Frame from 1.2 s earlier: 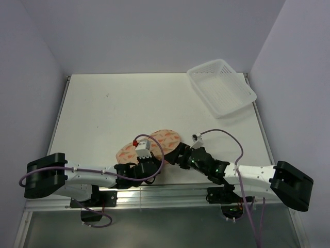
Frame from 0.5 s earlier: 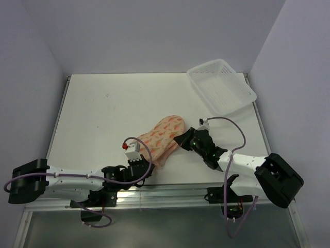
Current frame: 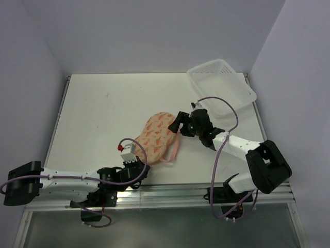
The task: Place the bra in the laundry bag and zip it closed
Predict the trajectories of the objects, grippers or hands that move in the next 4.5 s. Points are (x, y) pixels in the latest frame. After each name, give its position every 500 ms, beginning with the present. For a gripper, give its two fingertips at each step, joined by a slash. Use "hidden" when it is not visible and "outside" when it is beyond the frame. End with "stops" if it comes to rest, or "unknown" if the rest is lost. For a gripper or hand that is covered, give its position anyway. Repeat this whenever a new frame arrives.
peach floral laundry bag: (156, 138) (162, 135) (163, 134) (156, 133) (146, 132) (151, 132) (148, 132) (148, 129) stops
robot's left gripper: (149, 166)/(149, 166) (170, 159)/(170, 159) (170, 161)/(170, 161) (149, 163)/(149, 163) (150, 160)/(150, 160) (154, 160)/(154, 160) (155, 161)/(155, 161) (144, 158)/(156, 158) (131, 143)/(146, 142) (113, 132)/(128, 131)
robot's right gripper: (169, 128)/(179, 130) (171, 153)/(180, 156) (171, 151)/(171, 151) (173, 141)/(173, 141) (170, 134)/(170, 134) (167, 144)/(178, 147) (168, 148)/(168, 148) (167, 138)/(175, 141) (175, 130)/(189, 132) (211, 123)/(223, 121)

